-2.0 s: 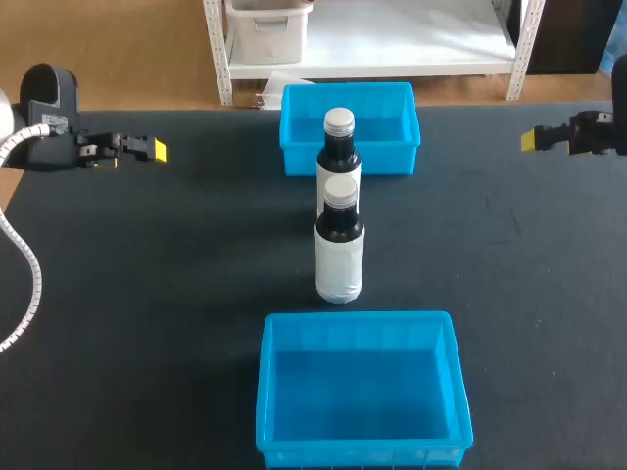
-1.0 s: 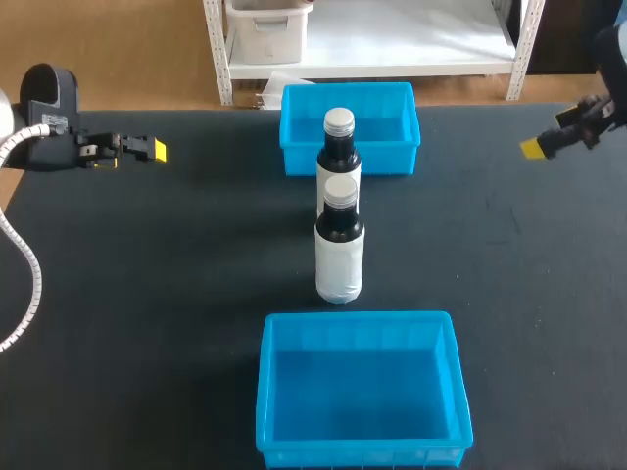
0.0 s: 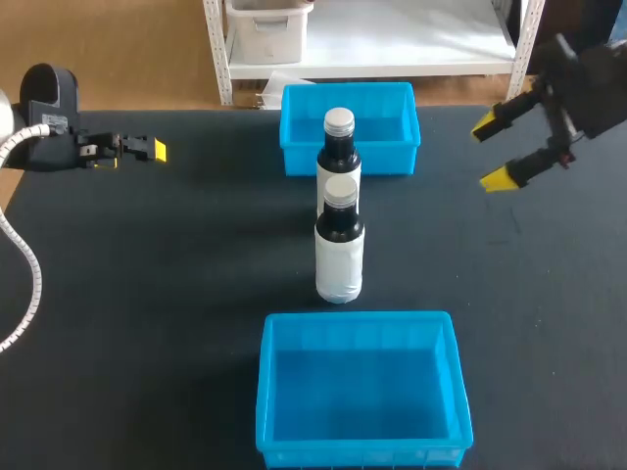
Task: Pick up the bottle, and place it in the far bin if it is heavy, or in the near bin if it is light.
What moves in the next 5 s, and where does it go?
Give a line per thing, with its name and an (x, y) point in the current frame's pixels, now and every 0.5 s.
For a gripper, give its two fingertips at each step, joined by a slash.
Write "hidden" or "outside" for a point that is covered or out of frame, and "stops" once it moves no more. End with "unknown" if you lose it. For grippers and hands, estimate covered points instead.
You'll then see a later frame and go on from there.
dark bottle with white label: (340, 242) (340, 242) (340, 242) (340, 242) (340, 242) (340, 242) (340, 242) (341, 241) (372, 211) (429, 189) (461, 172)
robot's right gripper: (485, 182)/(476, 137) (421, 226)/(412, 178) (380, 238)/(373, 191) (354, 235)/(348, 190) (337, 239)/(334, 193) (331, 240)/(328, 195) (330, 231)/(328, 203) (330, 224)/(329, 202) (359, 196)/(359, 174) (416, 171)/(418, 150) (452, 153)/(455, 132)

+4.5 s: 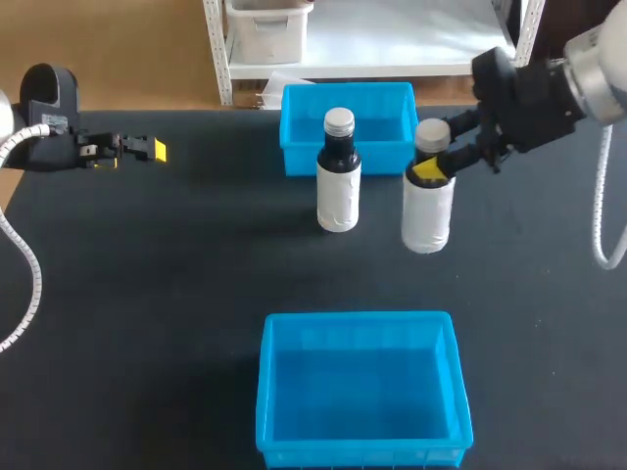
dark bottle with white label: (429, 189) (461, 172) (485, 171) (470, 175) (418, 215) (357, 264) (325, 305) (323, 328) (326, 337) stops
robot's right gripper: (416, 171)/(418, 150) (452, 153)/(455, 132) (475, 151)/(479, 130) (462, 155)/(464, 130) (412, 196)/(409, 167) (343, 251)/(334, 220) (315, 294)/(302, 266) (313, 316)/(299, 289) (321, 330)/(306, 303) (324, 336)/(301, 297) (383, 295)/(360, 243)

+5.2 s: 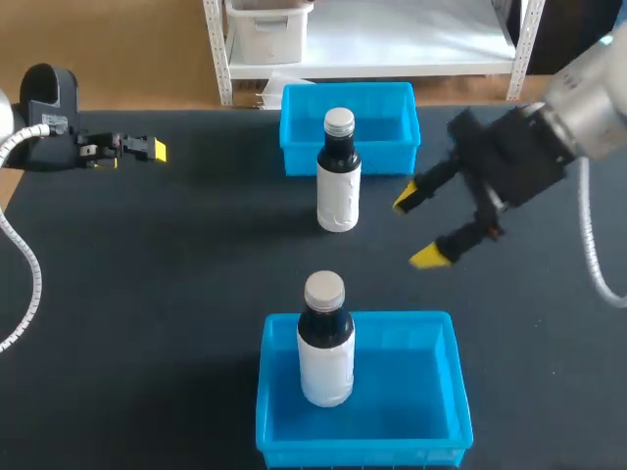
dark bottle with white label: (339, 173) (339, 173) (339, 173) (339, 173) (339, 173) (339, 173) (339, 173) (341, 171) (369, 148) (402, 127) (442, 104)
robot's right gripper: (413, 262)/(398, 212) (430, 194)/(426, 149) (394, 167)/(393, 126) (365, 159)/(361, 121) (345, 162)/(342, 125) (336, 162)/(333, 126) (330, 158)/(327, 133) (330, 153)/(328, 136) (348, 130)/(345, 112) (393, 106)/(389, 87) (441, 86)/(440, 66)

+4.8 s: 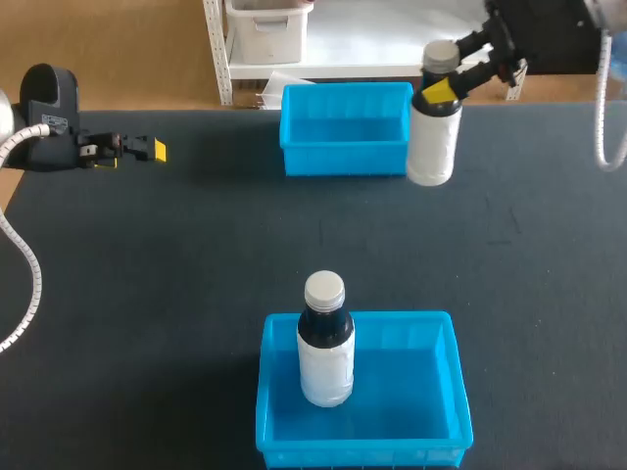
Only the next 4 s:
dark bottle with white label: (435, 117) (454, 86) (431, 60) (393, 67) (356, 74) (330, 82) (322, 91) (320, 95) (320, 96)
robot's right gripper: (426, 95)/(424, 76) (445, 67)/(445, 47) (424, 41)/(424, 23) (372, 31)/(373, 15) (328, 45)/(331, 30) (318, 62)/(321, 48) (308, 72)/(312, 58) (306, 74)/(311, 60) (302, 82)/(315, 53)

